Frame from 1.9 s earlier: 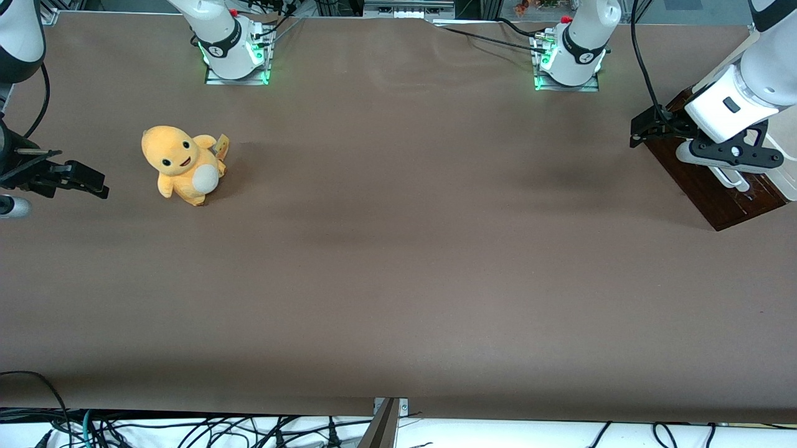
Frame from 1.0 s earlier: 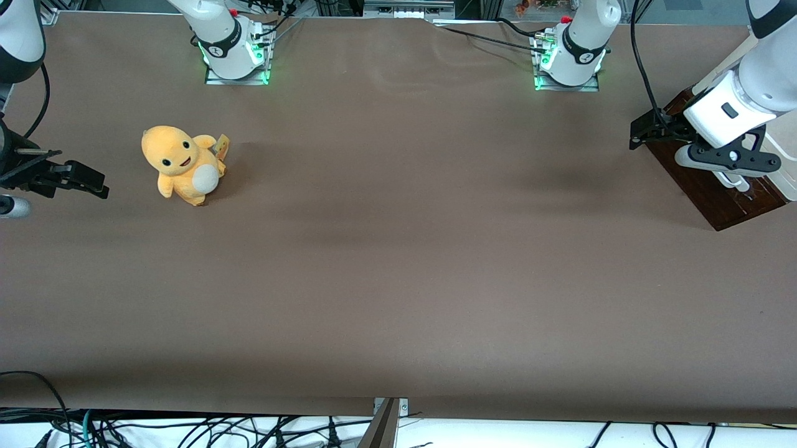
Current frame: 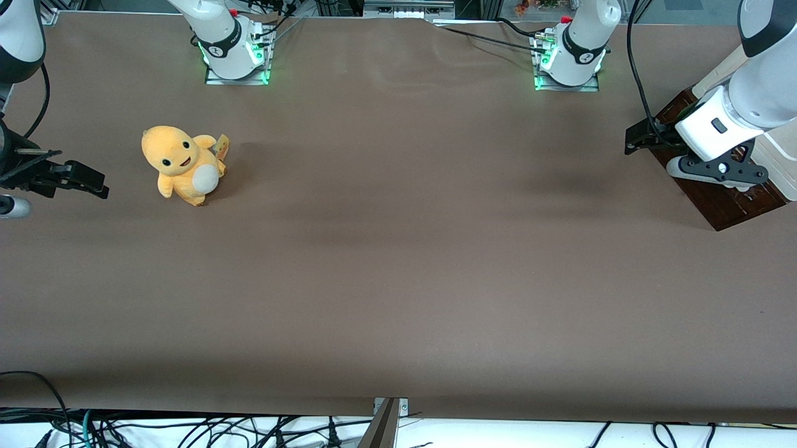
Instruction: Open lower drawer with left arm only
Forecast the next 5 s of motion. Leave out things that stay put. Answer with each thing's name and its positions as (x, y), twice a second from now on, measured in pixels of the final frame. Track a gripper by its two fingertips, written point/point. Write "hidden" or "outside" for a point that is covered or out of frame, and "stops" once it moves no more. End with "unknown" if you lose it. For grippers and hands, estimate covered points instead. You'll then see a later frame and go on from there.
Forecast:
gripper: (628, 150)/(674, 157) (627, 148)/(673, 155) (645, 160)/(695, 159) (661, 169)/(711, 160) (666, 170)/(706, 156) (679, 167)/(713, 155) (690, 162)/(719, 150) (706, 158)/(723, 150) (706, 157)/(720, 151) (709, 156)/(715, 153) (709, 156)/(715, 153)

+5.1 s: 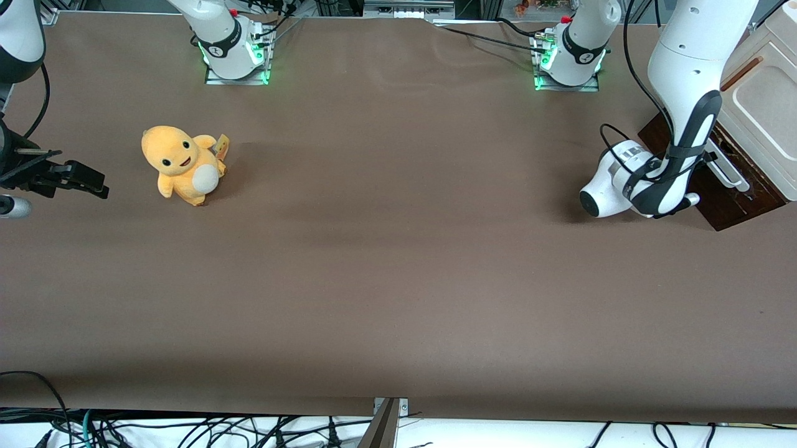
lower wooden drawer with white handle: (737, 153) (734, 154) (728, 157) (723, 160) (718, 162) (717, 163) (716, 163) stops
gripper: (709, 156)/(715, 153) (705, 158)/(711, 155) (698, 161)/(704, 158) (692, 164)/(697, 161) (686, 167)/(691, 164) (684, 168)/(690, 165) stops

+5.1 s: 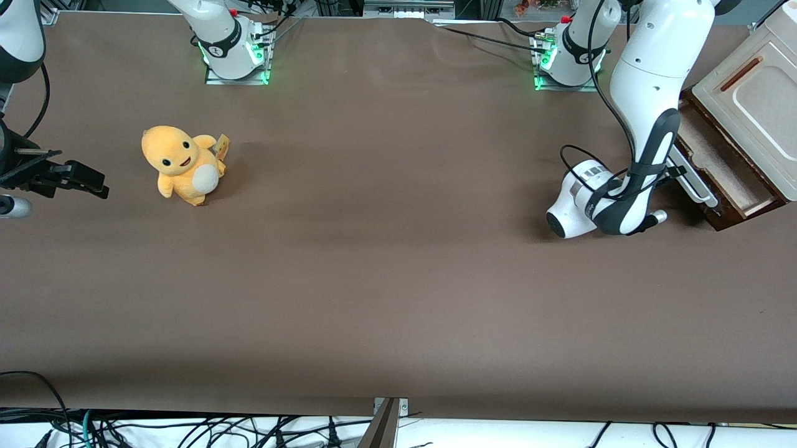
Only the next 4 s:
gripper: (679, 170)/(684, 167) (667, 170)/(683, 161) (659, 176)/(684, 162) (645, 189)/(681, 174) (622, 189)/(668, 175) (619, 178)/(666, 169) (646, 180)/(692, 173) (640, 168)/(684, 162) (646, 168)/(693, 164)

